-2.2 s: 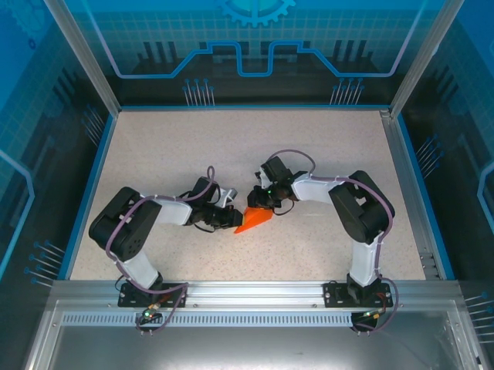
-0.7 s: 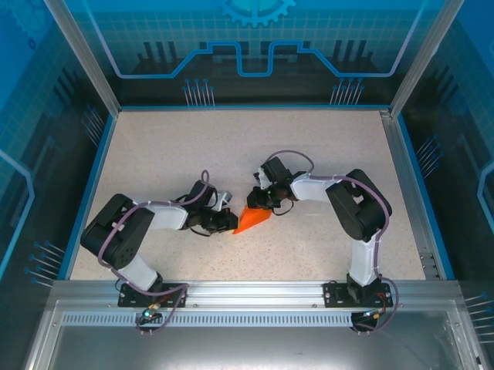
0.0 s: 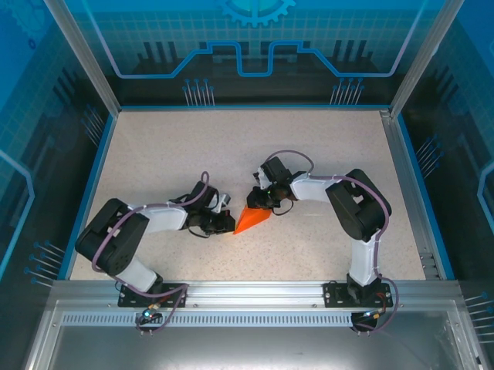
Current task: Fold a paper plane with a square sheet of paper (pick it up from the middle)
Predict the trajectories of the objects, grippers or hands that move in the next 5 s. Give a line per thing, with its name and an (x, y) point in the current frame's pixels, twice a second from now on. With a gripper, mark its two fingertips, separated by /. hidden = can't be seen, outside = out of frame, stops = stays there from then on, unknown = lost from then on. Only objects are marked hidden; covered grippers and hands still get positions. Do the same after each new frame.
robot's left gripper: (234, 229)/(235, 229) (243, 225)/(246, 225) (242, 227)/(245, 226) (241, 226)/(243, 226) (239, 229)/(241, 229) (231, 232)/(234, 231) (244, 217)/(247, 216) (242, 224)/(242, 224) stops
robot's right gripper: (249, 206)/(252, 207) (249, 206)/(252, 207) (249, 206)/(252, 207) (249, 206)/(252, 207) (249, 207)/(252, 207) (249, 207)/(252, 207) (249, 206)/(252, 207) (249, 206)/(252, 206) (251, 208)/(254, 208) (246, 217)/(248, 217) (247, 214)/(249, 215)

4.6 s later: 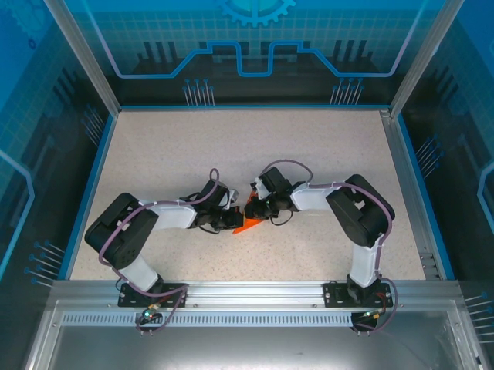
robot's left gripper: (242, 224)/(242, 224) (243, 223)/(243, 223) (243, 223)/(243, 223) (243, 223)/(243, 223) (243, 223)/(243, 223) (243, 223)/(243, 223) (235, 228)/(236, 228) (239, 228)/(242, 227) (235, 233)/(237, 232) (231, 235)/(233, 234) (243, 217)/(245, 216)
robot's right gripper: (246, 216)/(248, 217) (249, 212)/(251, 212) (259, 200)/(262, 201) (269, 190)/(271, 192) (278, 177)/(281, 178) (255, 203)/(257, 203) (254, 206)/(257, 207) stops

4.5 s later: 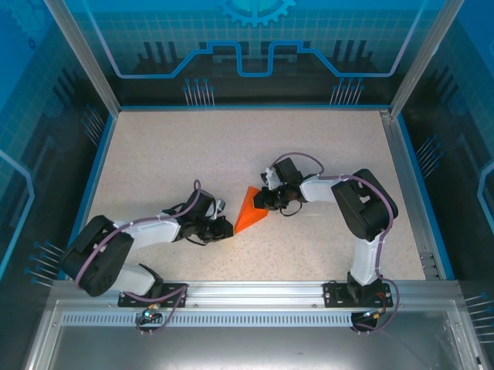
robot's left gripper: (231, 235)/(233, 234) (243, 217)/(245, 216) (244, 223)/(245, 223) (244, 223)/(244, 223) (245, 221)/(245, 221) (241, 222)/(243, 222) (236, 208)/(247, 206) (234, 216)/(244, 214) (235, 218)/(244, 216) stops
robot's right gripper: (254, 207)/(256, 207) (253, 208)/(255, 208) (254, 207)/(257, 207) (247, 211)/(250, 211) (261, 198)/(264, 199) (273, 182)/(278, 183) (269, 204)/(279, 208) (263, 212)/(272, 216) (261, 212)/(269, 216) stops

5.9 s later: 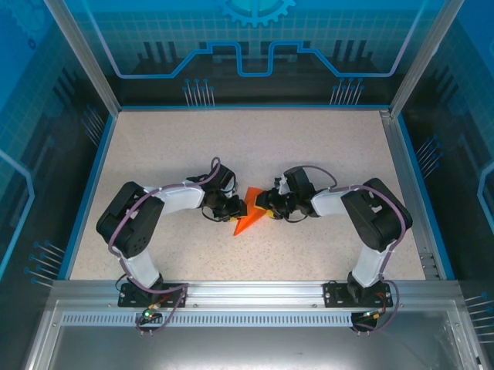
orange folded paper: (254, 208) (262, 197) (270, 186) (274, 181) (261, 198) (249, 215) (246, 219) (248, 219) (254, 220) stops
robot's left gripper: (239, 218)/(245, 216) (237, 217)/(243, 215) (232, 209)/(240, 206) (200, 202)/(211, 197) (179, 205)/(192, 197) (174, 208)/(188, 199) (207, 215)/(219, 208) (215, 212)/(227, 205) (225, 209)/(237, 203) (225, 207)/(237, 201) (221, 207)/(233, 201)
robot's right gripper: (254, 205)/(261, 211) (252, 204)/(257, 207) (253, 200)/(254, 200) (285, 176)/(287, 176) (266, 203)/(268, 201) (228, 221)/(248, 211) (246, 205)/(260, 205) (244, 206)/(248, 206) (261, 210)/(263, 211) (269, 201)/(276, 203) (256, 229)/(257, 229)

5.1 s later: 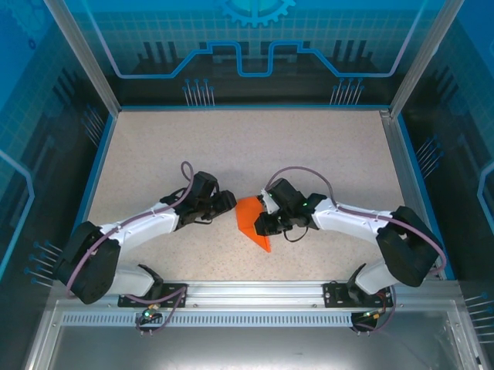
robot's left gripper: (221, 208)/(233, 202) (224, 213)/(235, 207) (229, 216)/(242, 210) (238, 222)/(248, 214) (237, 229)/(248, 219) (242, 227)/(250, 219) (247, 220)/(253, 214) (251, 215)/(256, 211) (252, 211)/(252, 211) stops
robot's right gripper: (257, 230)/(258, 230) (261, 226)/(262, 226) (265, 229)/(266, 229) (265, 229)/(266, 229) (264, 229)/(266, 229) (264, 228)/(266, 229) (263, 228)/(266, 229) (264, 229)/(266, 229) (268, 222)/(273, 222) (258, 233)/(267, 226) (250, 235)/(258, 225)

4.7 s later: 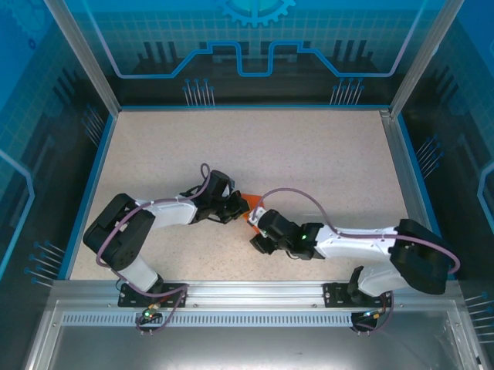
robot's left gripper: (249, 210)/(249, 210) (249, 210)/(249, 210) (248, 211)/(248, 211) (233, 212)/(245, 204) (227, 208)/(239, 200) (236, 209)/(245, 202) (248, 211)/(256, 204) (250, 216)/(259, 209) stops
robot's right gripper: (255, 237)/(264, 228) (254, 231)/(261, 223) (259, 227)/(260, 226) (260, 231)/(260, 231) (260, 228)/(260, 228) (257, 229)/(257, 229) (256, 228)/(256, 228) (254, 228)/(257, 228) (260, 230)/(261, 230) (260, 235)/(260, 235) (262, 235)/(262, 235)

